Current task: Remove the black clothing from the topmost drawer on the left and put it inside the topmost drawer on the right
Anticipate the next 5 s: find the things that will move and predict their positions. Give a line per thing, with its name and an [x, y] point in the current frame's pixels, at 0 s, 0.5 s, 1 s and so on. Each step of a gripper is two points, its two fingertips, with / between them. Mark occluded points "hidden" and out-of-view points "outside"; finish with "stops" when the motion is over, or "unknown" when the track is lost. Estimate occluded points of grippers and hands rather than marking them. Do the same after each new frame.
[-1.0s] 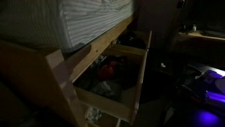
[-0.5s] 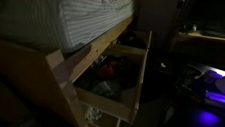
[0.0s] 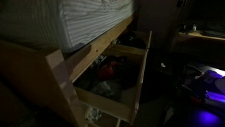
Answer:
gripper: [181, 4]/[178, 6] [164, 31]/[162, 33] [153, 39]/[151, 43] [142, 45]/[139, 51] [142, 49]/[138, 55] [139, 59]/[133, 64] [134, 61]/[128, 66] [134, 61]/[128, 66] [133, 63]/[127, 67] [132, 64]/[129, 67] [131, 64]/[131, 64]

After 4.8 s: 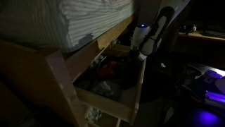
black clothing: [128, 73] [128, 72] [129, 64] [136, 48] [143, 35] [146, 28] [147, 22] [149, 13] [150, 9] [151, 14] [149, 17]
gripper: [131, 64]/[131, 65] [132, 65]/[132, 65] [134, 46]/[134, 46] [141, 24]/[140, 24] [149, 10]/[148, 11] [153, 6]/[152, 5] outside outside outside outside outside

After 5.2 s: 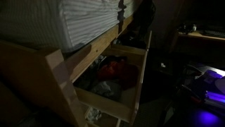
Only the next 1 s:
black clothing: [145, 17] [140, 23] [135, 38]
gripper: outside [145, 2]/[144, 2] [144, 3]/[142, 2]

